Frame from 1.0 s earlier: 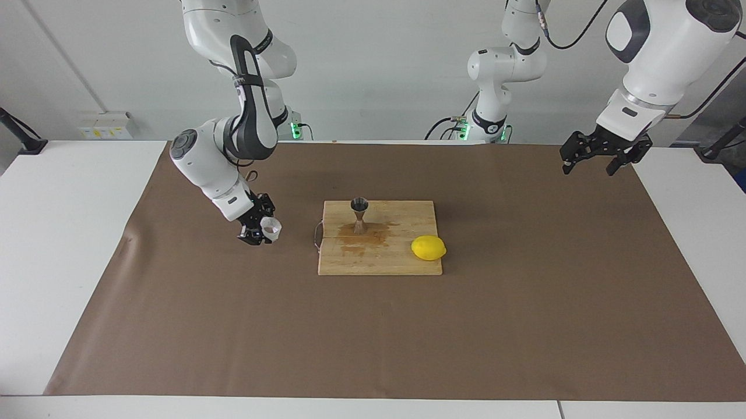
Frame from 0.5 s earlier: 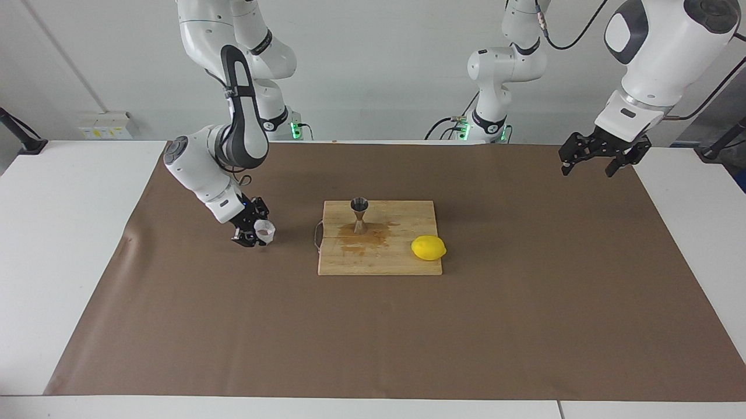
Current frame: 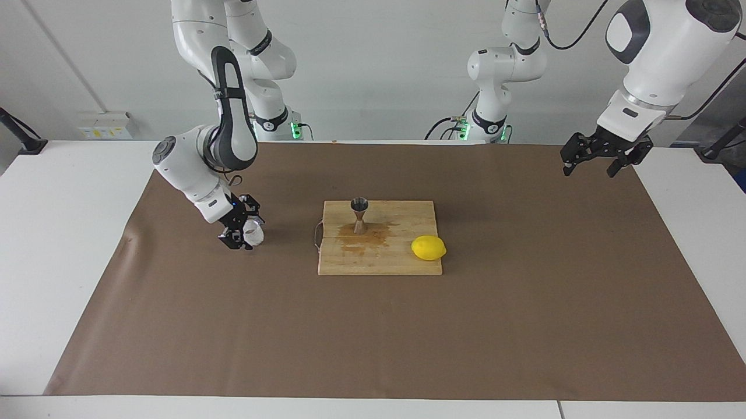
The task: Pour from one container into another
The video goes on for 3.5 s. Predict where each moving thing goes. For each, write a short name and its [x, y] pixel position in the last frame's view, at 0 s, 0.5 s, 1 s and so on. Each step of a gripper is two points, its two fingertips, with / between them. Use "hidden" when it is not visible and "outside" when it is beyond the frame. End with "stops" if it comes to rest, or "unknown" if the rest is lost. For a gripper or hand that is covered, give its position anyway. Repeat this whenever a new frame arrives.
robot's right gripper: [251, 249]/[262, 225] [244, 237]/[261, 212] [227, 217]/[253, 193] [200, 195]/[241, 182] [191, 176]/[235, 173] [185, 164]/[228, 165] [184, 158]/[226, 161] [186, 157]/[228, 160]

